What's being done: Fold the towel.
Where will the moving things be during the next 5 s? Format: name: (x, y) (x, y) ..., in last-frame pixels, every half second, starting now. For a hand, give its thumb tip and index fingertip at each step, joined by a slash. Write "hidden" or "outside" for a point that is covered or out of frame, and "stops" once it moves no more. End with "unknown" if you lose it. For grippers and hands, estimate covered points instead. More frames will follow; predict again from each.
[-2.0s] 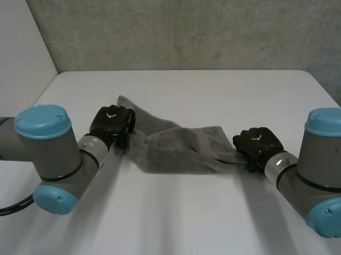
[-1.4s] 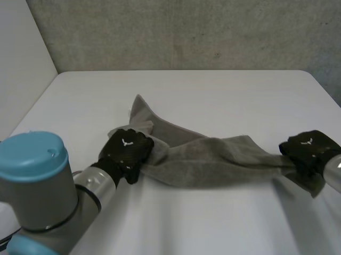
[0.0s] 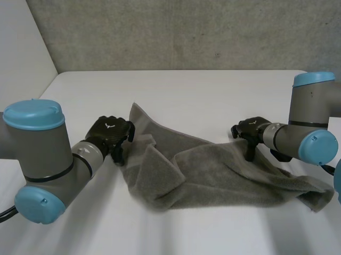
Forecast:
left robot hand: (120, 164)/(131, 141) (121, 165)/(131, 142) (121, 166)/(132, 143) (121, 166)/(131, 142) (120, 165)/(131, 142) (121, 166)/(131, 142) (121, 166)/(132, 143) (123, 151)/(133, 126) (136, 148)/(149, 124) (146, 161)/(165, 140) (142, 170)/(158, 157)
right robot hand: (249, 160)/(234, 137) (250, 157)/(237, 137) (250, 154)/(240, 137) (247, 143)/(236, 133) (243, 137)/(231, 130) (242, 145)/(227, 129) (241, 153)/(223, 129) (244, 148)/(232, 137) (253, 149)/(244, 144) (247, 156)/(229, 136) (228, 154)/(212, 137)

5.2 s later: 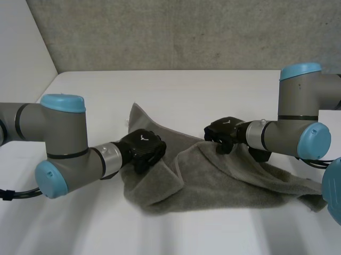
gray towel: (206, 172) (205, 162) (195, 162) (195, 161) (196, 109) (181, 100) (169, 121) (168, 128) (168, 128) (170, 116) (171, 97)
left robot hand: (140, 172)/(152, 163) (133, 139)/(148, 121) (134, 151)/(153, 125) (134, 150)/(147, 136) (102, 57)/(112, 52) (85, 60)/(90, 52) (83, 123)/(95, 94) (78, 154)/(105, 108) (84, 158)/(111, 127) (67, 127)/(84, 105) (60, 71)/(71, 46)
right robot hand: (221, 152)/(208, 141) (238, 129)/(226, 119) (248, 154)/(233, 141) (248, 156)/(233, 142) (263, 74)/(253, 61) (256, 89)/(242, 75) (246, 147)/(228, 131) (247, 165)/(228, 149) (248, 166)/(229, 149) (266, 128)/(249, 111) (278, 70)/(266, 52)

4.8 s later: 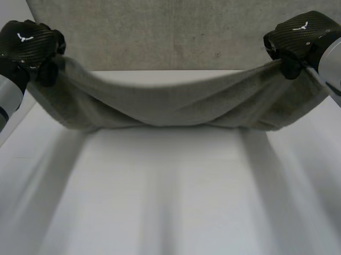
gray towel: (172, 100) (171, 91) (160, 60) (167, 103) (171, 114) (172, 116) (171, 116) (169, 116) (169, 121) (172, 129) (173, 131)
left robot hand: (47, 83)/(60, 54) (79, 52)/(87, 32) (83, 50)/(88, 34) (75, 110)/(82, 92) (67, 124)/(74, 106) (69, 124)/(76, 107) (68, 124)/(75, 107) (69, 126)/(77, 109) (65, 131)/(75, 113) (70, 139)/(80, 122) (72, 143)/(81, 126)
right robot hand: (290, 76)/(274, 58) (260, 59)/(253, 42) (247, 63)/(234, 45) (242, 137)/(227, 121) (251, 150)/(238, 133) (256, 157)/(242, 140) (254, 158)/(241, 141) (257, 147)/(248, 135) (272, 147)/(263, 139) (264, 156)/(253, 145) (263, 161)/(251, 147)

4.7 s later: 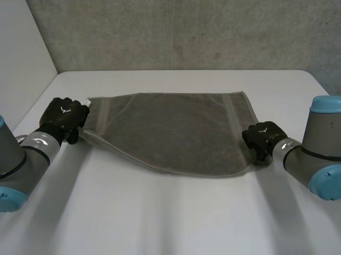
gray towel: (173, 132) (173, 131) (173, 130) (175, 132) (179, 136) (183, 136) (185, 129) (181, 133) (186, 133) (206, 134) (207, 136)
left robot hand: (72, 142)/(82, 126) (72, 143)/(81, 126) (71, 143)/(81, 127) (76, 139)/(86, 122) (84, 131)/(93, 115) (93, 124)/(101, 107) (104, 116)/(110, 94) (112, 118)/(119, 75) (107, 139)/(118, 87) (105, 145)/(116, 90) (104, 143)/(115, 87)
right robot hand: (261, 160)/(249, 147) (264, 161)/(252, 148) (268, 163)/(255, 148) (270, 153)/(257, 139) (271, 136)/(259, 123) (270, 118)/(259, 106) (262, 105)/(253, 84) (267, 117)/(254, 84) (278, 154)/(262, 122) (291, 129)/(280, 112) (220, 108)/(205, 87)

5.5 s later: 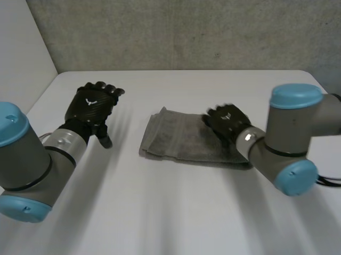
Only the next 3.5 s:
gray towel: (196, 140) (209, 137) (214, 137) (214, 137) (214, 137) (204, 136) (188, 136) (188, 138)
left robot hand: (108, 146)/(124, 92) (115, 154)/(132, 100) (116, 152)/(132, 98) (116, 155)/(134, 101) (117, 155)/(135, 101) (120, 142)/(134, 85) (137, 127)/(147, 71) (158, 134)/(168, 83)
right robot hand: (225, 146)/(205, 122) (259, 147)/(247, 127) (191, 134)/(174, 116) (234, 154)/(220, 133) (271, 152)/(258, 132) (229, 152)/(214, 135) (183, 150)/(166, 123) (213, 138)/(198, 95)

